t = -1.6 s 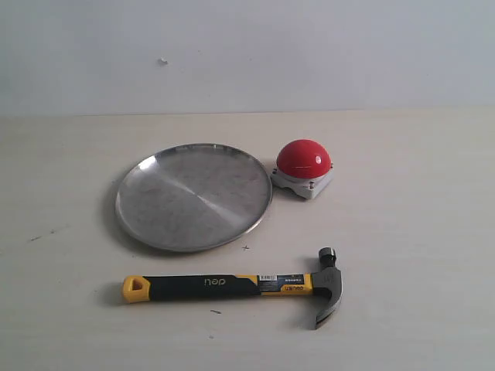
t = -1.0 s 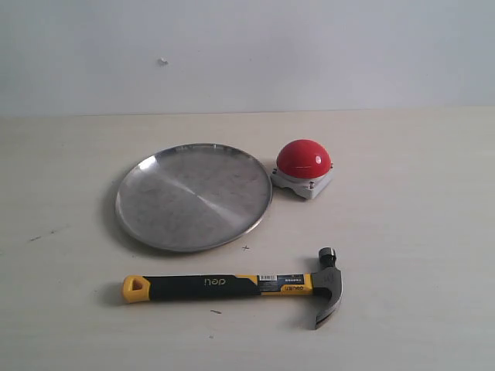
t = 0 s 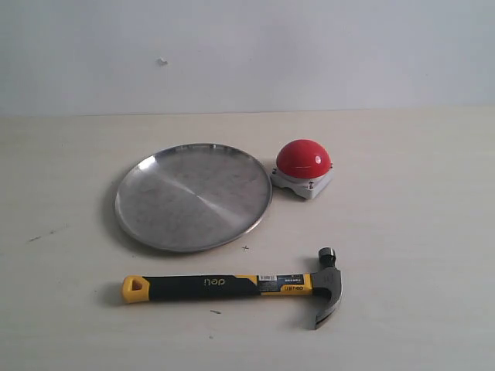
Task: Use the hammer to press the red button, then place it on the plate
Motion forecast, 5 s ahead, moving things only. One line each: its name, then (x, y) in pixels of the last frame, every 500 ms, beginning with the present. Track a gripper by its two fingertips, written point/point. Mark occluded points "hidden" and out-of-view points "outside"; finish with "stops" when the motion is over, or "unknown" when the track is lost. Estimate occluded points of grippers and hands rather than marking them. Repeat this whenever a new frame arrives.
black and yellow claw hammer: (238, 288) (238, 288) (238, 288) (238, 288) (238, 288) (238, 288) (238, 288) (236, 283) (238, 248) (279, 153) (316, 110)
left gripper: outside outside (105, 177)/(111, 151) (235, 269)/(245, 234) (294, 300)/(291, 271) (302, 313)/(297, 282) (302, 319)/(297, 289) (303, 312)/(300, 294) (307, 277)/(304, 260) (353, 164)/(343, 151) (374, 120)/(359, 95)

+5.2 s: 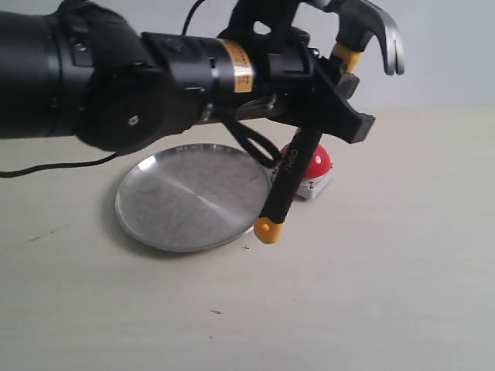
black and yellow claw hammer: (323, 110) (217, 126) (200, 127) (183, 128) (174, 130) stops
left gripper: (367, 129)/(353, 87) (225, 155)/(231, 104) (206, 148)/(213, 100) (186, 141)/(194, 97) (174, 134)/(183, 95) stops
right gripper: outside outside outside outside outside outside outside outside (267, 290)/(262, 220) (219, 286)/(199, 220) (190, 272)/(172, 215)

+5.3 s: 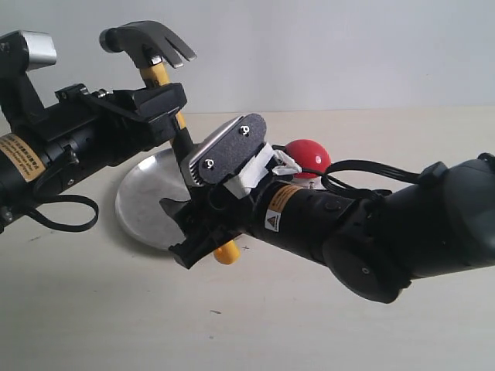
black and yellow claw hammer: (176, 131) (178, 130) (179, 129) (181, 129) (190, 139) (226, 146) (294, 77) (346, 91) (345, 98) (334, 96) (330, 100)
left gripper: (172, 131)/(183, 94) (172, 131)/(183, 94) (172, 131)/(183, 94) (173, 131)/(184, 94) (176, 132)/(189, 92) (166, 143)/(185, 86) (124, 178)/(134, 115) (27, 281)/(30, 214) (6, 308)/(8, 243) stops
right gripper: (176, 257)/(163, 204) (179, 259)/(174, 202) (180, 259)/(182, 199) (181, 260)/(188, 197) (184, 257)/(194, 201) (199, 224)/(222, 187) (251, 151)/(283, 119) (310, 176)/(341, 131) (315, 191)/(344, 139) (304, 190)/(330, 139) (295, 181)/(318, 142)

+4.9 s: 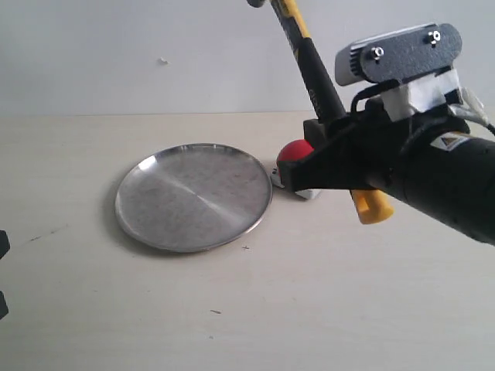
black and yellow claw hammer: (319, 87) (365, 150) (359, 190) (344, 171) (348, 123) (356, 77) (336, 108) (339, 139) (387, 136) (380, 109) (370, 145)
right gripper: (283, 176)/(307, 131) (333, 204)/(350, 184) (329, 229)/(346, 217) (312, 206)/(331, 197) (316, 158)/(338, 151) (323, 109)/(349, 102) (305, 141)/(327, 133) (308, 168)/(329, 161) (357, 179)/(376, 167) (350, 151)/(370, 142) (340, 179)/(363, 169)

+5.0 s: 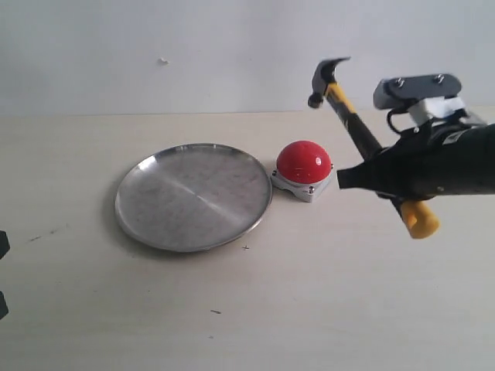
black and yellow claw hammer: (370, 145) (341, 110) (287, 105) (219, 148) (200, 176) (201, 178) (195, 167) (181, 159) (193, 168) (206, 178) (203, 181)
right gripper: (340, 179)/(363, 169) (316, 155)/(330, 142) (258, 153)/(274, 140) (184, 187)/(209, 175) (170, 213)/(193, 197) (171, 217)/(194, 199) (165, 198)/(187, 190) (156, 180)/(175, 187) (168, 178)/(184, 193) (179, 177)/(193, 199) (176, 182)/(190, 204)

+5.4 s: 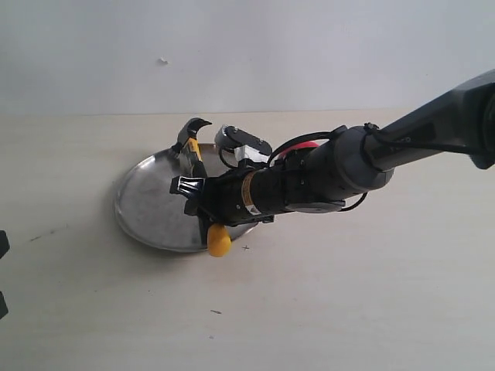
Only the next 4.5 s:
black and yellow claw hammer: (201, 184) (200, 192) (203, 199) (205, 204) stops
right gripper: (173, 185)/(188, 207) (173, 195)/(186, 216) (172, 193)/(183, 213) (182, 169)/(193, 183) (183, 122)/(198, 139) (267, 83)/(290, 85) (402, 148)/(398, 122) (434, 211)/(398, 142) (493, 243)/(456, 171) outside

